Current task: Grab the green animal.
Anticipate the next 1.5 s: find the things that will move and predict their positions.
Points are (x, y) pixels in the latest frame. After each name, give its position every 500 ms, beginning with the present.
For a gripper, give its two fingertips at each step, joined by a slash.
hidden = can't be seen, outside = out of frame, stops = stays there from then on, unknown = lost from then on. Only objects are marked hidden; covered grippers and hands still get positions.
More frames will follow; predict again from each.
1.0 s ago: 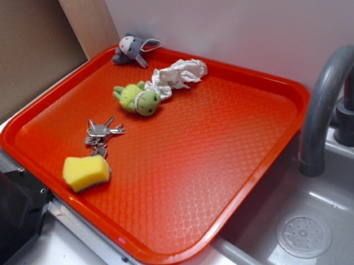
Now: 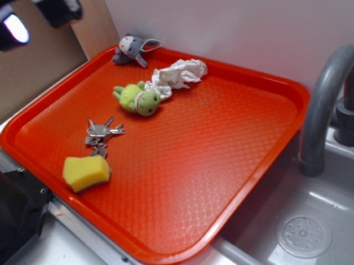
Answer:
green plush animal: (138, 99) (138, 99) (138, 103) (135, 107)
crumpled white paper towel: (175, 77) (175, 77) (179, 77) (183, 78)
robot's right gripper: (24, 36)/(65, 17) (89, 73)/(124, 47) (120, 109)/(145, 84) (133, 121)/(155, 102)

